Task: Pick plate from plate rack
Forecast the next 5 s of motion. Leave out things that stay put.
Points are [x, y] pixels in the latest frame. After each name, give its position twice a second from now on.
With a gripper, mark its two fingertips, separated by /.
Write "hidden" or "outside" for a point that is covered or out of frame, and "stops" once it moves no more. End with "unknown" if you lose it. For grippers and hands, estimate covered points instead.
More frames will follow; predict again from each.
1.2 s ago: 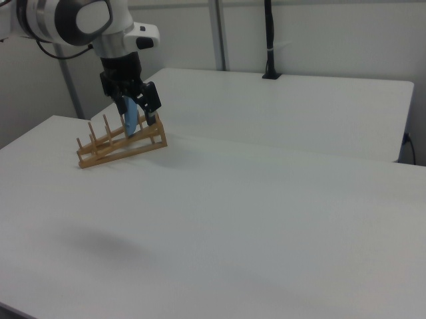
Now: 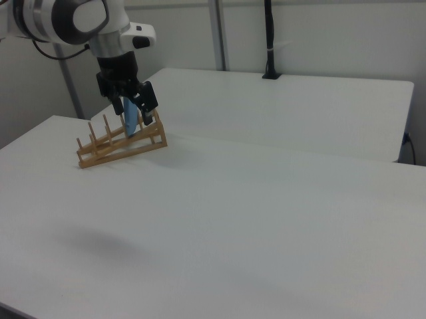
gripper: [147, 123]/[121, 114] [147, 123]/[121, 114] [147, 123]/[121, 114] [146, 123]/[120, 114] [139, 127]/[110, 120] [148, 107]/[119, 104] [149, 82]/[122, 82] [151, 90]/[128, 88] [140, 91]/[118, 88] [138, 100]/[118, 99] [135, 102]/[126, 101]

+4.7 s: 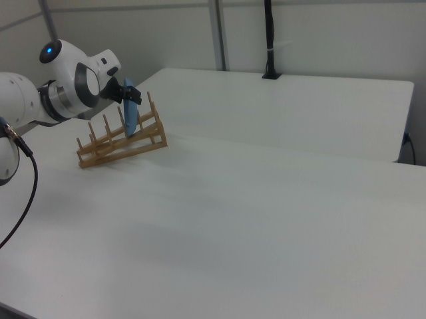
blue plate: [130, 108] [124, 104] [120, 92] [119, 71] [133, 84] [137, 131] [140, 177] [144, 210] [147, 225] [150, 227] [153, 229]
wooden plate rack: [123, 138] [118, 140] stops
gripper: [138, 102]/[121, 101] [133, 102]/[131, 102] [133, 100]/[131, 101] [133, 72]/[131, 72] [147, 80]/[145, 80] [165, 118]/[163, 118] [169, 179]/[167, 179] [175, 213]/[173, 213] [187, 227]/[180, 225] [206, 207]/[175, 198] [179, 154]/[152, 145]

